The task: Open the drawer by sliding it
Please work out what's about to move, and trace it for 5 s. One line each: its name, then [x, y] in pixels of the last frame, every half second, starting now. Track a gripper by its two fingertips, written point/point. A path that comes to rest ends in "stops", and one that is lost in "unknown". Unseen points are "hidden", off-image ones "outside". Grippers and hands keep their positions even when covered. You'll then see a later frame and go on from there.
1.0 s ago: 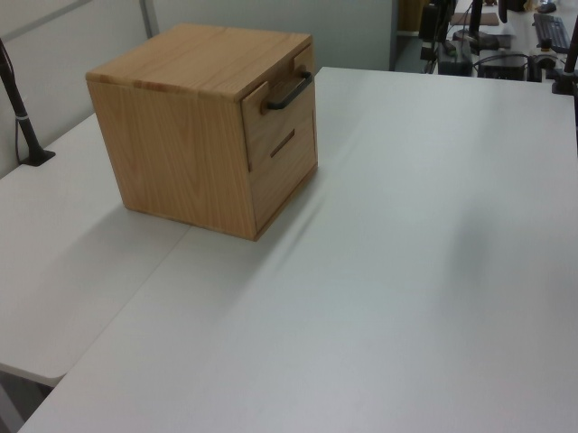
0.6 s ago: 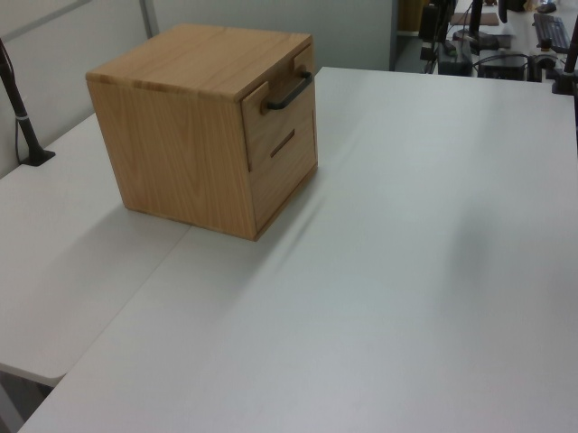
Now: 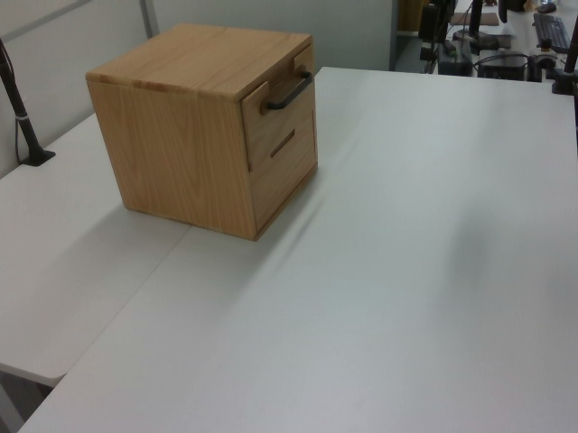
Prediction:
wooden drawer with black handle: [232, 102] [232, 102] [232, 102] [232, 102] [232, 102] [232, 102] [232, 102] [232, 102] [235, 103] [262, 107] [294, 112]
gripper: [439, 43]/[426, 59] [437, 51]/[414, 64] [387, 67]/[347, 58] [343, 67]/[324, 55] [326, 85]/[308, 72] [316, 91]/[299, 79] [306, 89]/[293, 79] [304, 91]/[293, 83] [303, 92]/[296, 87] [340, 96]/[332, 93] [375, 100]/[367, 99]

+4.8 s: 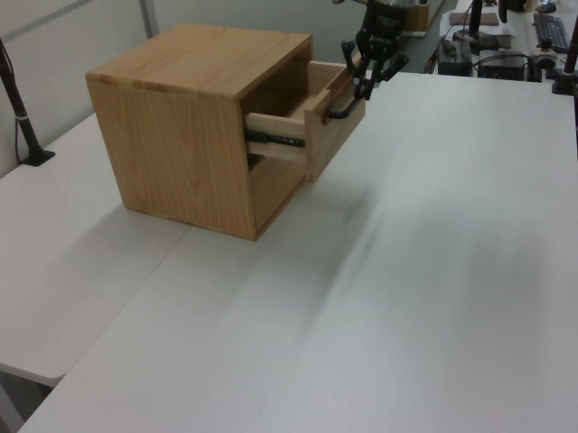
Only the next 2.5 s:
wooden drawer with black handle: [285, 110] [307, 114] [320, 115] stops
gripper: [364, 99]/[356, 97] [388, 102]/[379, 101] [403, 103]/[394, 103] [421, 102]/[392, 104] [434, 85]/[392, 89] [443, 50]/[406, 55]

